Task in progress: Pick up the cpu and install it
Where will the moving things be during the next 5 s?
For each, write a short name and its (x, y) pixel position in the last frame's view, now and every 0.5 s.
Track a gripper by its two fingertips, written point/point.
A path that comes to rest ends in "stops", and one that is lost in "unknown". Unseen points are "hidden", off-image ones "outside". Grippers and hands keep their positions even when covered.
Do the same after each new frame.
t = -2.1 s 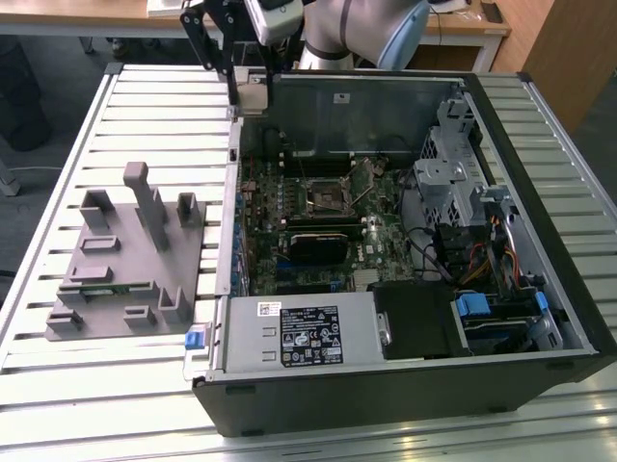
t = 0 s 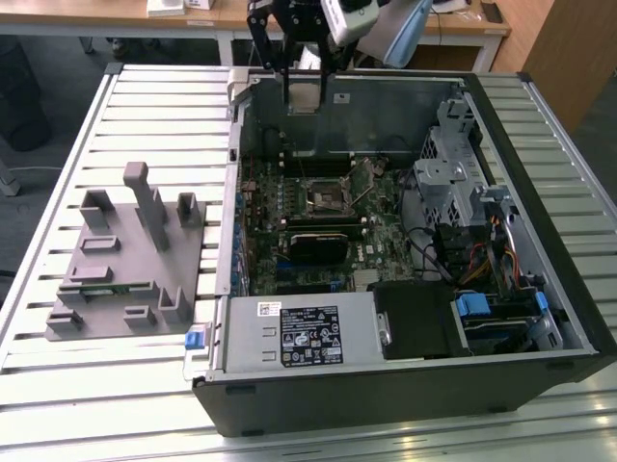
silver square CPU: (304, 98) (315, 98) (327, 98) (338, 98) (347, 98) (352, 98) (358, 98) (358, 99) stops
black robot gripper: (286, 103)/(322, 103) (298, 103)/(334, 103) (309, 103)/(345, 103) (321, 103)/(357, 103) (330, 103)/(365, 103) (335, 103)/(370, 104) (340, 103)/(375, 104) (341, 103)/(376, 105) stops

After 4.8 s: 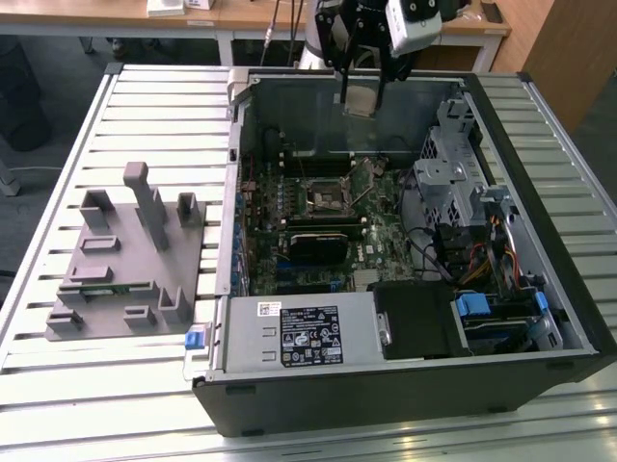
black robot gripper: (342, 102)/(378, 109) (343, 102)/(378, 110) (344, 102)/(378, 112) (345, 102)/(379, 114) (346, 102)/(379, 115) (347, 101)/(379, 116) (348, 101)/(380, 118) (349, 101)/(380, 120) (350, 101)/(380, 122) stops

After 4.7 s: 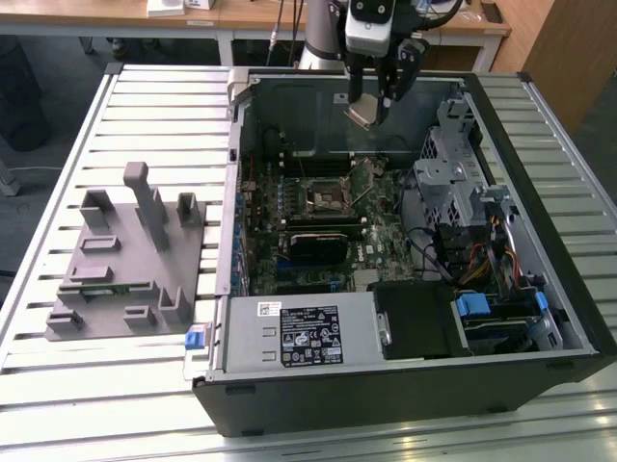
silver square CPU: (364, 111) (365, 112) (365, 113) (366, 115) (366, 116) (366, 117) (366, 119) (366, 121) (363, 123) (361, 125) (360, 128)
black robot gripper: (352, 102)/(380, 124) (354, 102)/(380, 126) (356, 102)/(380, 128) (357, 103)/(380, 129) (358, 104)/(379, 130) (360, 105)/(378, 132) (361, 106)/(378, 134) (362, 108)/(377, 136) (359, 109)/(373, 137) (358, 111)/(370, 139) (358, 115)/(368, 143)

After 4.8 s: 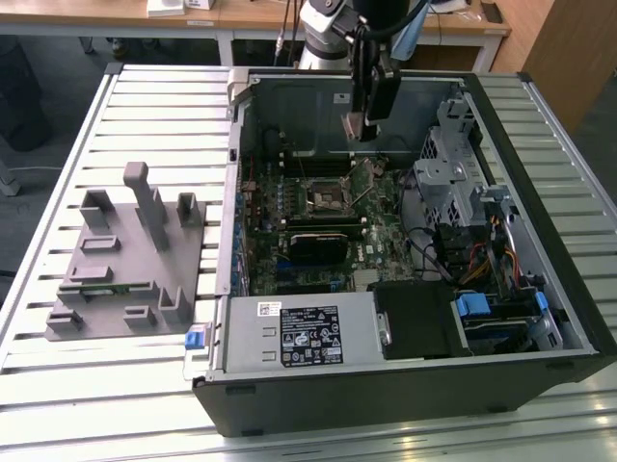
silver square CPU: (361, 126) (360, 132) (359, 136) (356, 138) (353, 141) (349, 144) (345, 148) (341, 151) (340, 153) (339, 155) (338, 159)
black robot gripper: (358, 113)/(368, 141) (358, 118)/(367, 146) (357, 122)/(365, 150) (355, 124)/(363, 152) (352, 127)/(359, 155) (348, 131)/(355, 159) (344, 134)/(350, 162) (340, 138)/(346, 166) (340, 139)/(344, 167) (339, 141)/(343, 169) (338, 145)/(341, 173)

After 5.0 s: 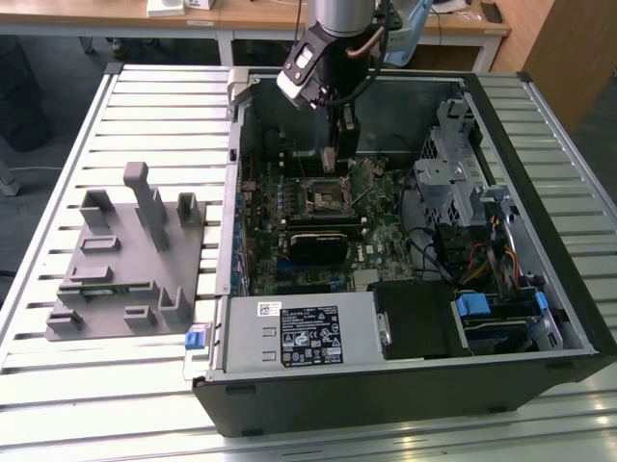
silver square CPU: (338, 159) (337, 162) (336, 165) (335, 167) (334, 169) (333, 172) (332, 175) (330, 177) (330, 181) (329, 184) (329, 187)
black robot gripper: (338, 145)/(341, 173) (337, 149)/(340, 176) (336, 152)/(339, 179) (335, 154)/(338, 181) (334, 156)/(337, 183) (333, 159)/(335, 186) (332, 162)/(334, 188) (330, 166)/(332, 191) (330, 169)/(331, 194) (329, 173)/(331, 197) (329, 176)/(330, 200)

